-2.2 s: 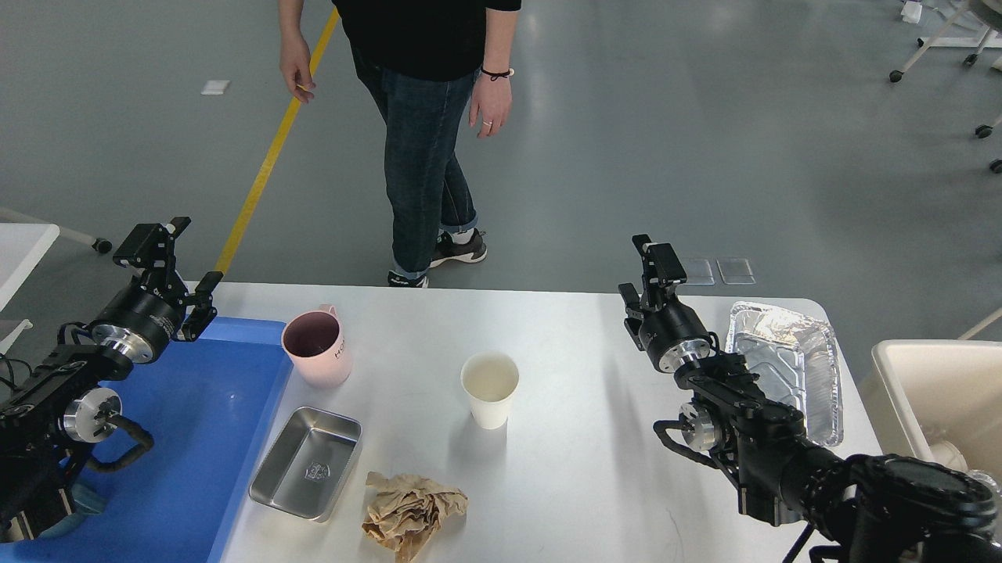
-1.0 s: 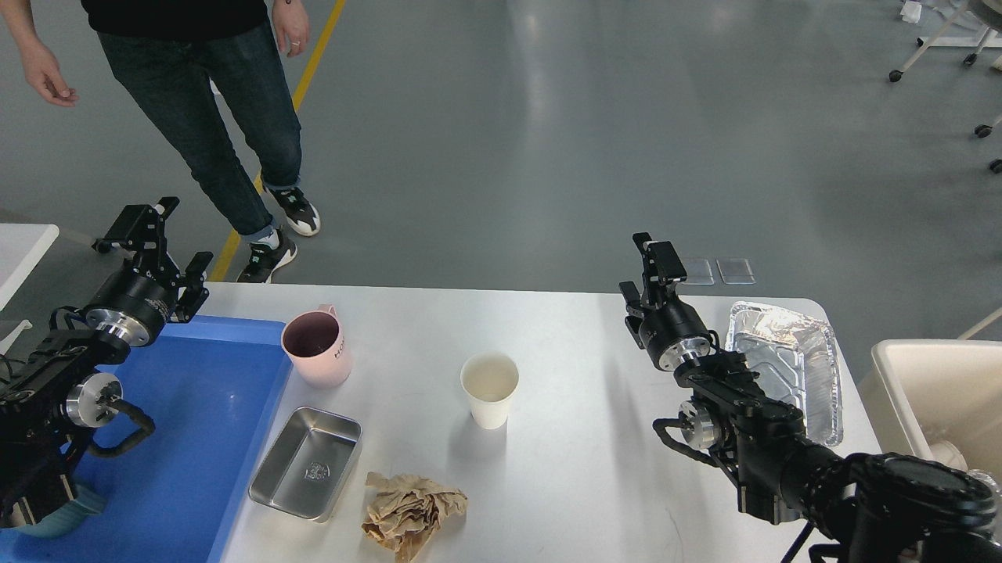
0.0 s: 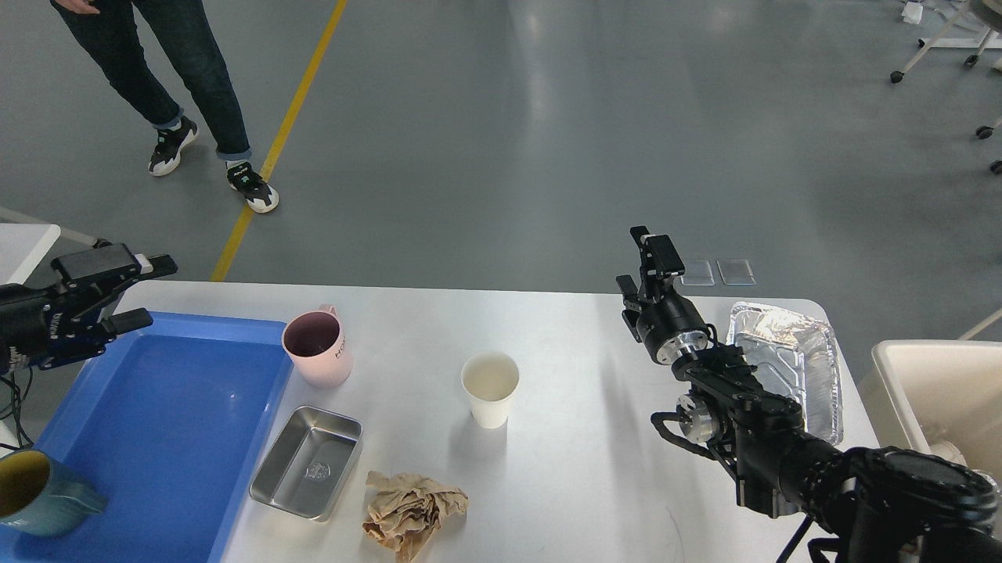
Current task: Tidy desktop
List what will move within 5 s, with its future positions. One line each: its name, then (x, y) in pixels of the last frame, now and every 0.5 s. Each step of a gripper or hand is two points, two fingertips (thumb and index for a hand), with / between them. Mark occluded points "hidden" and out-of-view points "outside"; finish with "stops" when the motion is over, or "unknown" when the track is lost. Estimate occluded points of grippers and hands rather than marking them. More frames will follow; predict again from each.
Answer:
robot's left gripper: (184, 260)/(162, 308) outside outside outside outside (163, 299)/(108, 324) (281, 308)/(231, 326) (319, 330)/(273, 352) (305, 327)/(263, 349) (318, 336)/(288, 351) (319, 348)/(301, 356)

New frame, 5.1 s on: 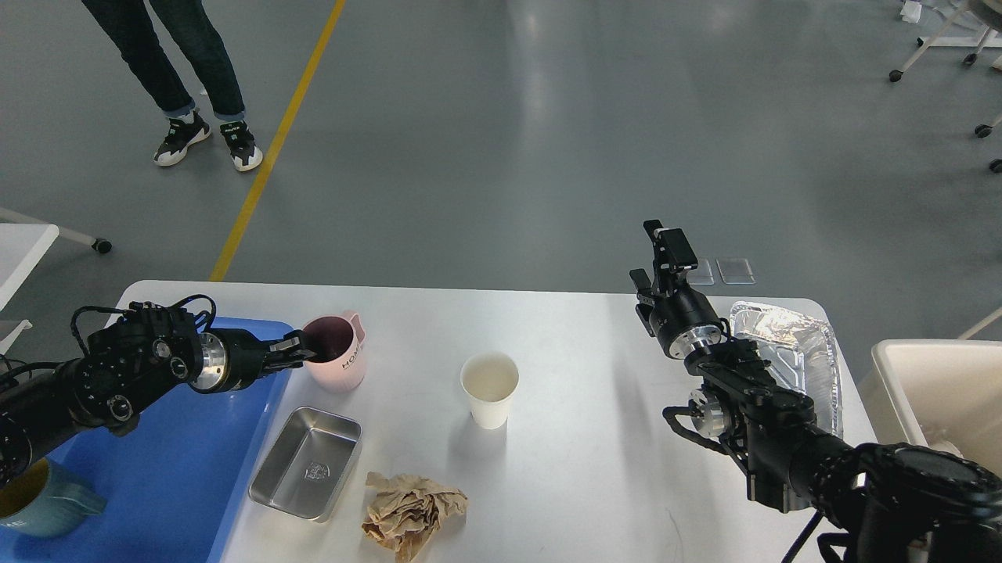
pink HOME mug: (335, 350) (349, 359) (351, 345) (268, 279) (138, 308) (57, 419) (93, 512) (125, 511) (144, 502) (157, 493) (158, 496)
robot's left gripper: (317, 349)/(302, 356) (313, 352)/(313, 352) (321, 343)/(321, 343) (246, 269)/(246, 269) (31, 262)/(31, 262) (5, 416)/(5, 416) (55, 508)/(55, 508) (87, 494)/(87, 494) (107, 480)/(107, 480) (144, 474)/(88, 479) (147, 418)/(88, 432)
robot's right gripper: (647, 219)/(635, 264) (647, 220)/(635, 265) (647, 220)/(635, 265) (651, 218)/(639, 263) (659, 198)/(646, 244) (655, 182)/(643, 228) stops

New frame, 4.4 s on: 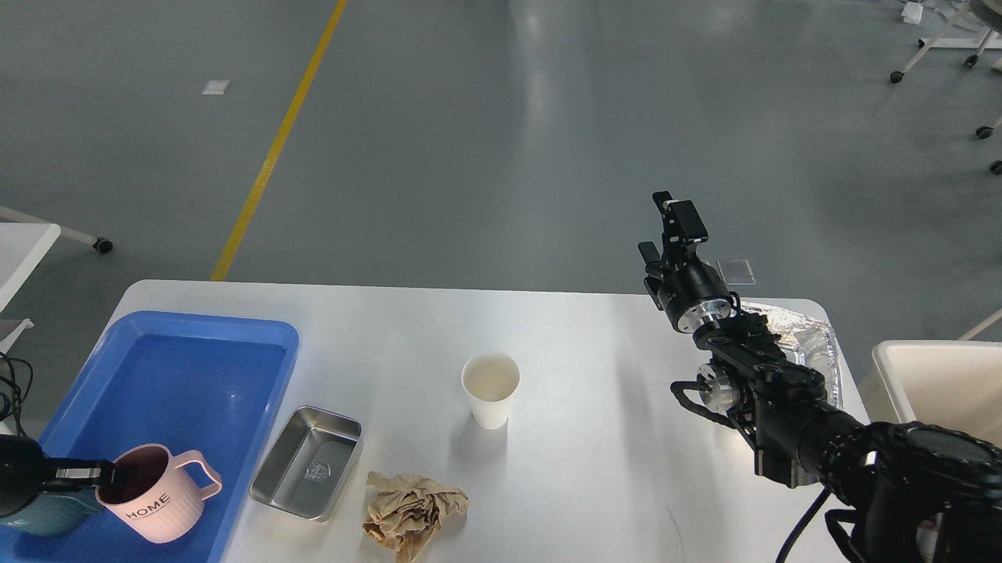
robot's left gripper: (140, 471)/(97, 474) (140, 447)/(78, 456) (237, 337)/(193, 348) (272, 220)/(232, 243) (248, 303)/(202, 320) (88, 370)/(22, 385) (106, 393)/(37, 407) (273, 399)/(214, 406) (301, 407)/(243, 414) (334, 423)/(277, 432) (309, 429)/(284, 431)
robot's right gripper: (655, 190)/(643, 236) (657, 189)/(644, 235) (655, 182)/(642, 228) (656, 181)/(643, 228) (656, 180)/(644, 227) (655, 177)/(643, 223) (657, 177)/(644, 223) (674, 181)/(662, 227) stops

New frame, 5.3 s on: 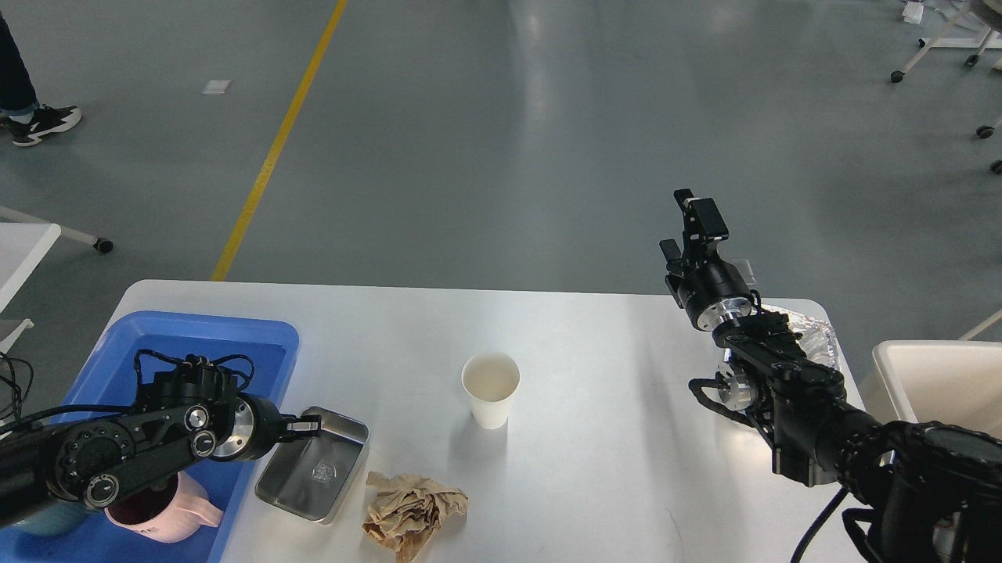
stainless steel tray: (313, 464) (323, 451) (284, 433) (145, 405) (27, 338) (56, 295) (125, 327) (158, 351) (168, 374) (177, 383) (183, 383)
hand on the left: outside outside outside outside (57, 3)/(51, 11) (81, 13)/(75, 19) (79, 24)/(72, 32) (71, 27)/(65, 35) (66, 31)/(60, 38) (61, 35)/(55, 43) (56, 40)/(50, 47)
robot's left gripper: (310, 427)/(297, 428) (312, 433)/(312, 433) (287, 391)/(287, 391) (128, 372)/(128, 372) outside outside (84, 333)/(84, 333) (119, 350)/(119, 350) (126, 379)/(126, 379) (145, 372)/(119, 393) (146, 298)/(103, 341)

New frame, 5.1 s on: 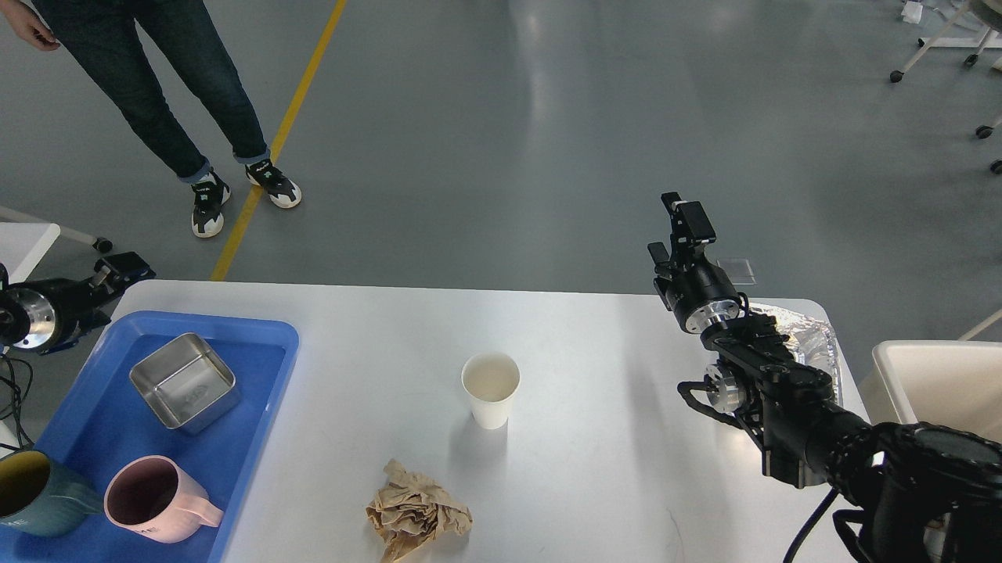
hand on the left: (55, 41)/(48, 48) (71, 35)/(65, 43) (115, 22)/(109, 30) (134, 33)/(127, 42) (145, 51)/(136, 60) (144, 69)/(133, 78) (143, 75)/(133, 84) (141, 73)/(131, 82) (115, 62)/(113, 76) (40, 54)/(70, 85) (41, 43)/(70, 69)
hand on the right: outside outside outside outside outside (278, 5)/(284, 12) (283, 5)/(287, 11) (278, 5)/(284, 12) (253, 15)/(266, 25) (286, 25)/(295, 31) (282, 24)/(292, 31)
robot's left gripper: (151, 249)/(110, 292) (235, 58)/(250, 129) (203, 3)/(277, 61) (297, 174)/(361, 207) (268, 213)/(333, 238) (225, 236)/(289, 264) (225, 232)/(282, 270) (250, 236)/(299, 280) (257, 232)/(303, 278) (279, 227)/(320, 276) (279, 229)/(320, 278)
robot's right gripper: (664, 190)/(652, 236) (662, 189)/(651, 235) (660, 188)/(650, 234) (655, 188)/(645, 234) (653, 189)/(643, 235) (653, 189)/(643, 236) (651, 194)/(644, 241) (689, 252)/(702, 292) (861, 303)/(897, 331) (967, 356)/outside (989, 408)/outside

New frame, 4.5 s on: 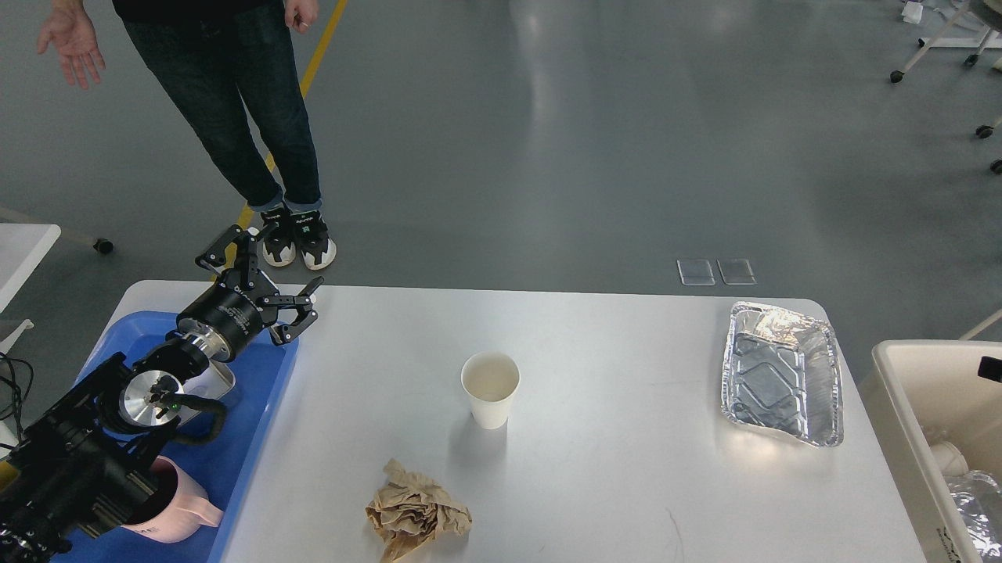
hand on the left: (39, 53)/(70, 84) (41, 42)/(70, 68) (43, 31)/(70, 51) (31, 19)/(57, 33) (24, 19)/(50, 26) (39, 25)/(65, 28) (58, 20)/(82, 27) (87, 10)/(109, 23) (99, 3)/(117, 15) (116, 1)/(129, 10) (126, 0)/(140, 9)
hand on the right: (286, 25)/(296, 31) (282, 24)/(292, 31) (277, 24)/(288, 30) (256, 15)/(267, 22) outside outside outside outside outside outside outside
robot's left gripper: (279, 227)/(320, 277) (279, 229)/(320, 279) (279, 228)/(318, 278) (278, 236)/(316, 287) (276, 238)/(315, 289) (275, 243)/(311, 294) (275, 246)/(309, 298) (263, 247)/(297, 300) (261, 248)/(295, 300) stops
robot's right gripper: (970, 360)/outside (992, 410)/outside outside (999, 411)/outside (935, 426)/(993, 458) (867, 442)/(915, 482) (787, 421)/(825, 462) (762, 421)/(801, 461) (745, 411)/(784, 449) (750, 393)/(789, 430) (755, 397)/(794, 429)

